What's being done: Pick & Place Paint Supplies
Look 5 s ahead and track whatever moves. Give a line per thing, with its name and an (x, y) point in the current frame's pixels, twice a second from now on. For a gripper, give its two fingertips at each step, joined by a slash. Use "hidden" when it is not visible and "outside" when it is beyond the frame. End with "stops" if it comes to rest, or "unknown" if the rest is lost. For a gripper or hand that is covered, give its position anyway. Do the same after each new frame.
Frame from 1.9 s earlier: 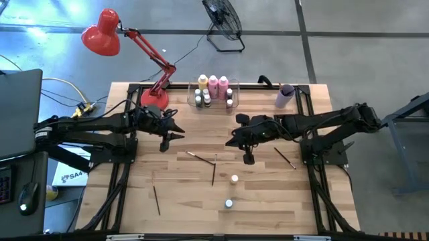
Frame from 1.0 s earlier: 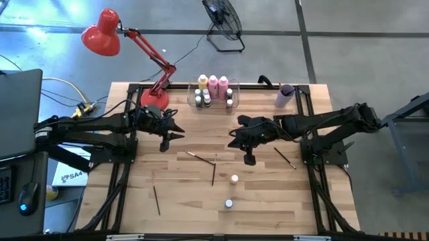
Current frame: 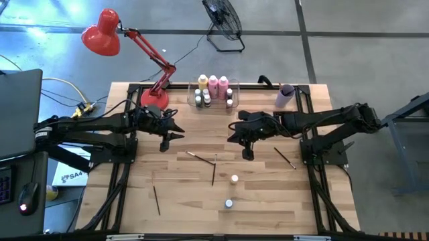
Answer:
robot's right gripper: (228, 141)/(228, 140) (228, 141)/(228, 141) (231, 140)/(231, 140) (238, 159)/(238, 159) (234, 169)/(234, 169) (236, 179)/(235, 172) (234, 182)/(233, 172) (233, 183)/(232, 174) stops

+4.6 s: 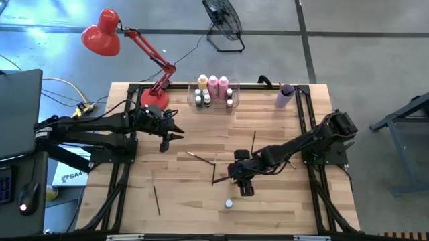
small yellow paint bottle with white cap: (234, 180) (233, 179) (232, 177) (229, 171) (224, 144) (218, 118) (215, 96) (216, 98) (216, 98) hidden hidden
robot's right gripper: (234, 183)/(233, 175) (234, 182)/(233, 176) (234, 182)/(233, 177) (231, 173)/(231, 167) (226, 146)/(227, 141) (221, 116)/(223, 111) (215, 98)/(217, 93) (216, 96)/(218, 92) (216, 93)/(219, 89) (215, 98)/(218, 94) (216, 99)/(218, 96)

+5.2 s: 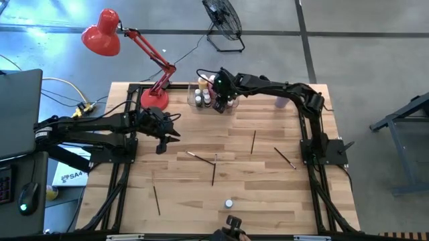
robot's left gripper: (180, 137)/(180, 141) (180, 137)/(180, 141) (180, 137)/(180, 141) (180, 137)/(180, 141) (179, 137)/(179, 141) (181, 136)/(180, 140) (184, 132)/(184, 136) (183, 132)/(183, 136) (183, 128)/(183, 132) stops
robot's right gripper: (217, 100)/(219, 97) (217, 101)/(220, 97) (217, 102)/(220, 96) (218, 101)/(221, 95) (215, 99)/(218, 93) (224, 107)/(225, 104) (220, 106)/(220, 105) (213, 100)/(213, 100) (212, 109)/(212, 109) (211, 103)/(211, 103) (212, 100)/(212, 100)

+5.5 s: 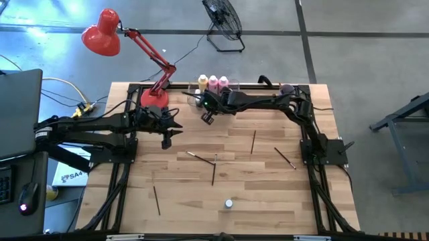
robot's right gripper: (212, 105)/(212, 105) (216, 103)/(216, 103) (219, 102)/(219, 102) (221, 101)/(221, 101) (219, 104)/(219, 104) (213, 103)/(213, 103) (213, 105)/(213, 105) (216, 103)/(216, 103) (220, 102)/(220, 102) (219, 104)/(219, 104) (220, 106)/(220, 106)

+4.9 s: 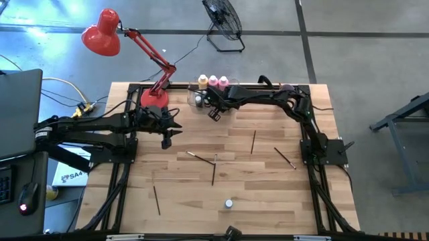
robot's right gripper: (220, 106)/(220, 106) (219, 107)/(219, 107) (223, 105)/(223, 105) (222, 103)/(222, 103) (221, 102)/(221, 102) (220, 100)/(220, 100) (220, 101)/(220, 101) (230, 110)/(230, 110) (236, 129)/(236, 129) (238, 137)/(238, 137) (244, 162)/(244, 162)

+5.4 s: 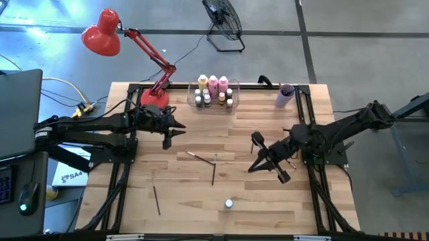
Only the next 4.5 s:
small blue paint bottle with white cap: (229, 204) (229, 204) (229, 204) (229, 204) (229, 204) (229, 204) (229, 204) (227, 200) (224, 192) (221, 184)
robot's right gripper: (250, 171)/(250, 171) (248, 185)/(242, 173) (231, 189)/(227, 176) (230, 204)/(226, 193) (231, 208)/(227, 195) (230, 211)/(227, 199) (229, 212)/(225, 200) (228, 210)/(226, 202) (228, 209)/(226, 203) (223, 193)/(222, 187)

